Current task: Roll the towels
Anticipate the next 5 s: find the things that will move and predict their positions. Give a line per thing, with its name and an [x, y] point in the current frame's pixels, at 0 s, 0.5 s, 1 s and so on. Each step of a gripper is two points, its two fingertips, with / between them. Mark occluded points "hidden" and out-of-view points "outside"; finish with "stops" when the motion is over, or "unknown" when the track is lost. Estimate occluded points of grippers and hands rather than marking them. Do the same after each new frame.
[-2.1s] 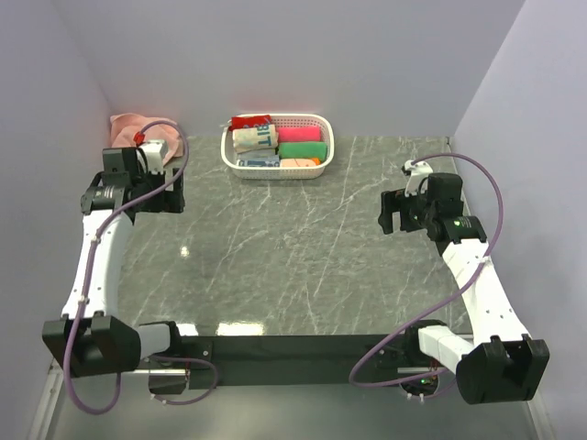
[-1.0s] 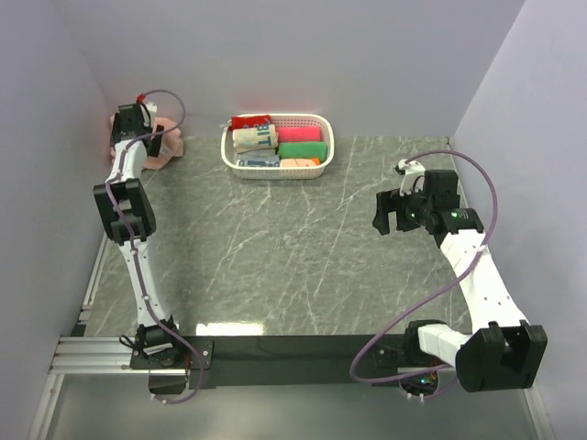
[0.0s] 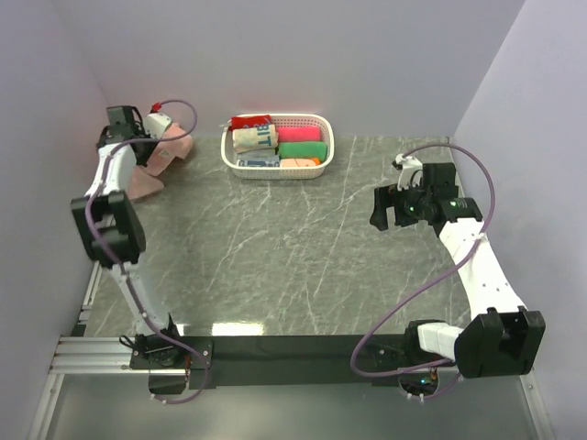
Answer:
salmon pink towel: [154, 163] [239, 240] [297, 272] [305, 280] [306, 279] [311, 276] [334, 260] [341, 255] [352, 243] [343, 229] [322, 226]
robot's left gripper: [144, 157]/[144, 157] [240, 233]/[240, 233] [284, 203]/[291, 213] [259, 218]/[267, 225] [245, 211]/[256, 216] [246, 225]/[254, 229] [227, 218]/[227, 218] [234, 235]/[245, 253] [256, 243]/[258, 261] [259, 231]/[259, 231] [221, 228]/[221, 228]
robot's right gripper: [371, 220]/[398, 213] [367, 218]/[392, 210] [365, 231]/[385, 227] [361, 268]/[373, 263] [365, 283]/[370, 279] [378, 261]/[378, 261] [405, 227]/[405, 227] [416, 217]/[416, 217] [415, 195]/[415, 195] [422, 183]/[422, 183] [433, 180]/[433, 180]

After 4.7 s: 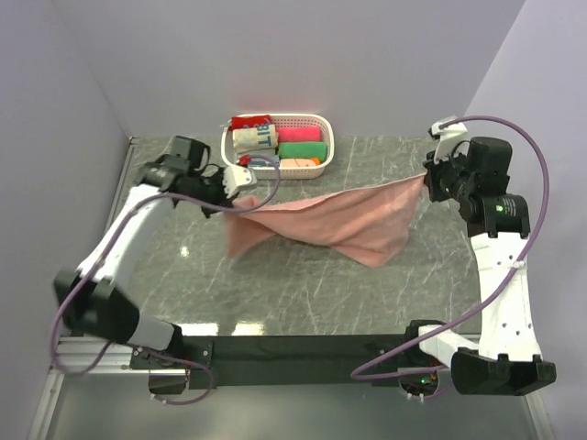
salmon pink towel: [329, 220] [316, 231] [311, 235] [311, 236] [311, 236] [312, 236] [313, 220] [292, 195] [290, 225] [291, 238] [290, 236]
robot's left gripper: [233, 208]/[233, 208] [236, 226]/[236, 226] [221, 196]/[235, 213] [259, 258]/[266, 269] [260, 269]/[267, 279] [270, 267]/[270, 267] [236, 203]/[236, 203] [163, 152]/[163, 152] [132, 165]/[132, 165] [171, 184]/[171, 184] [167, 176]/[182, 174]
robot's right gripper: [426, 178]/[426, 178] [422, 185]/[422, 185] [412, 185]/[412, 185] [405, 195]/[405, 195] [405, 195]/[405, 195] [404, 198]/[404, 198] [413, 190]/[413, 190] [446, 151]/[446, 151] [471, 170]/[471, 170] [410, 183]/[410, 183] [394, 174]/[409, 172]

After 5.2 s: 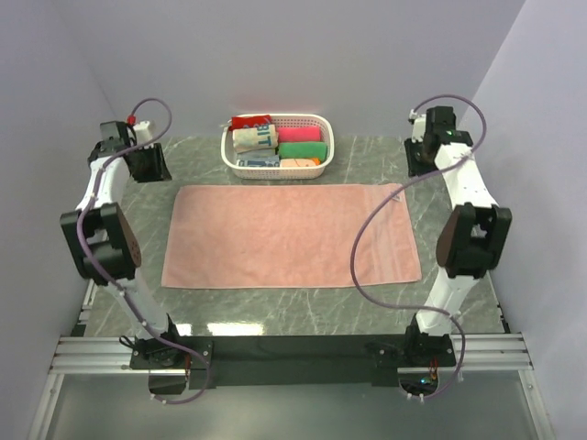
robot's left gripper: [162, 179]/[172, 177] [173, 264]/[176, 265] [171, 277]/[172, 277] [170, 276]/[171, 276] [173, 282]/[174, 282] [163, 284]/[163, 284] [154, 289]/[155, 289] [136, 210]/[151, 211] [145, 177]/[159, 174] [152, 176]/[167, 173] [167, 178]/[179, 176]
robot's right gripper: [409, 177]/[416, 176] [412, 259]/[412, 259] [410, 261]/[410, 261] [413, 275]/[413, 275] [415, 276]/[415, 276] [415, 276]/[415, 276] [412, 282]/[412, 282] [404, 217]/[412, 214] [396, 177]/[404, 177] [393, 194]/[399, 194] [396, 193]/[396, 193]

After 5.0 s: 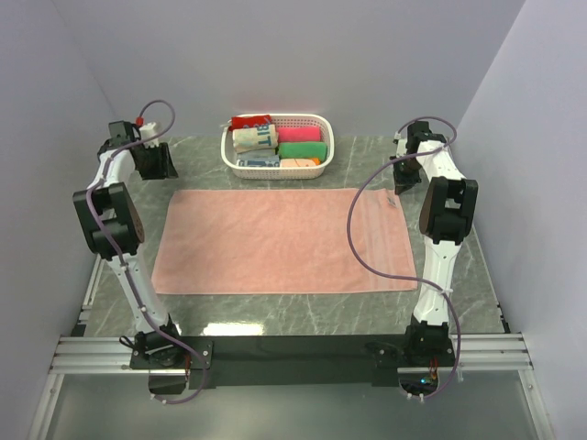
salmon pink towel: [283, 242] [283, 242] [284, 242] [285, 241] [284, 231] [282, 229] [282, 240] [282, 241] [281, 244] stops
robot's left gripper: [166, 177]/[178, 176] [173, 188]/[182, 187] [173, 193]/[181, 193] [184, 191]/[184, 191] [171, 170]/[171, 170] [165, 189]/[165, 189] [160, 228]/[160, 228] [160, 234]/[160, 234] [148, 232]/[148, 232] [154, 260]/[154, 260] [152, 252]/[152, 252]
robot's right gripper: [396, 193]/[396, 193] [395, 193]/[395, 193] [395, 192]/[395, 192] [394, 191]/[394, 191] [398, 168]/[398, 168] [401, 196]/[401, 196] [408, 222]/[408, 222] [408, 228]/[408, 228] [414, 233]/[414, 233] [412, 247]/[412, 247] [411, 245]/[411, 245]

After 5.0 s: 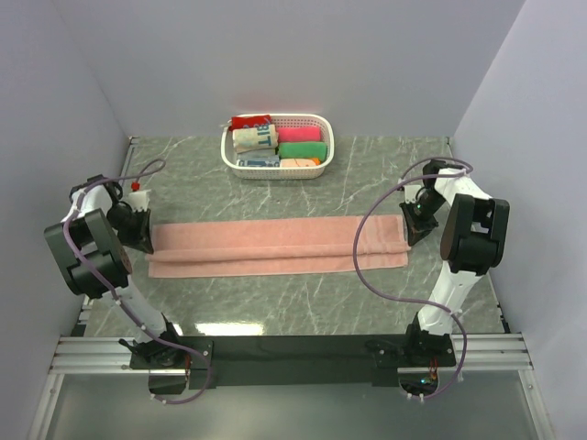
robot's left gripper: [151, 252]/[151, 252] [148, 255]/[148, 255] [149, 260]/[149, 260] [147, 261]/[150, 261] [133, 231]/[143, 233] [164, 240]/[167, 240] [164, 234]/[165, 234] [165, 219]/[165, 219] [164, 229]/[164, 229] [161, 221]/[161, 221] [158, 215]/[158, 215]
robot's right gripper: [411, 245]/[411, 245] [412, 247]/[412, 247] [411, 254]/[411, 254] [410, 254]/[412, 254] [407, 226]/[413, 224] [384, 237]/[385, 237] [384, 235]/[384, 235] [385, 221]/[385, 221] [390, 220]/[390, 220] [396, 209]/[397, 209] [397, 210]/[397, 210]

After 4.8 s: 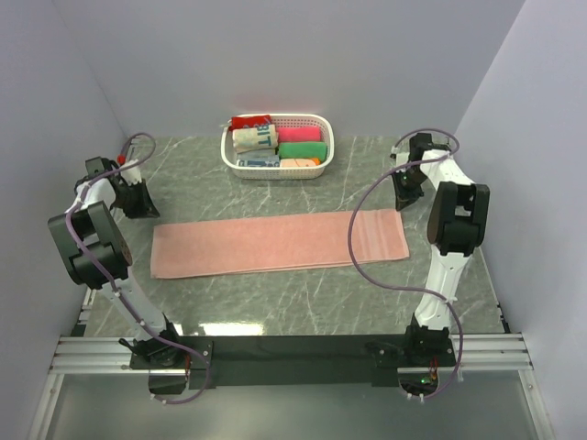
salmon pink towel: [280, 243] [282, 241] [283, 241] [283, 241] [283, 241] [283, 241] [297, 240] [305, 240] [309, 239] stops
robot's left gripper: [159, 214]/[159, 214] [158, 222]/[158, 222] [203, 182]/[204, 182] [213, 201]/[215, 199] [175, 196]/[186, 194] [173, 204]/[184, 202] [171, 206]/[183, 204] [172, 206]/[184, 204] [171, 205]/[183, 203] [170, 203]/[182, 201] [169, 201]/[181, 199]
robot's right gripper: [397, 210]/[397, 210] [398, 207]/[398, 207] [366, 181]/[368, 182] [346, 203]/[348, 204] [399, 218]/[412, 221] [393, 231]/[404, 233] [403, 233]/[403, 233] [422, 229]/[429, 230] [425, 235]/[435, 236] [426, 236]/[427, 236] [436, 219]/[436, 219]

